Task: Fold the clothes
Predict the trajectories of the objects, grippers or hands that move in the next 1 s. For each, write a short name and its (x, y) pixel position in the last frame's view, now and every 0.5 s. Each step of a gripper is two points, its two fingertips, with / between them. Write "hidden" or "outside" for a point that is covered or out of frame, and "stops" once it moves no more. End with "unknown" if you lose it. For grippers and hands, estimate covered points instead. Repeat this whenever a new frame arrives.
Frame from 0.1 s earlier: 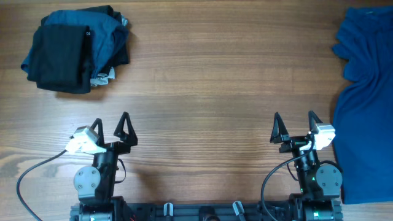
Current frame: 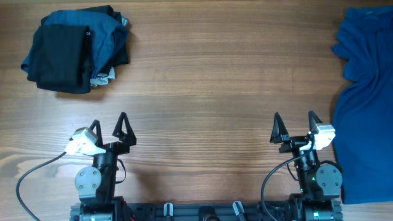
robot's left gripper: (96, 121)/(121, 113) (86, 121)/(119, 115) (85, 120)/(120, 116)

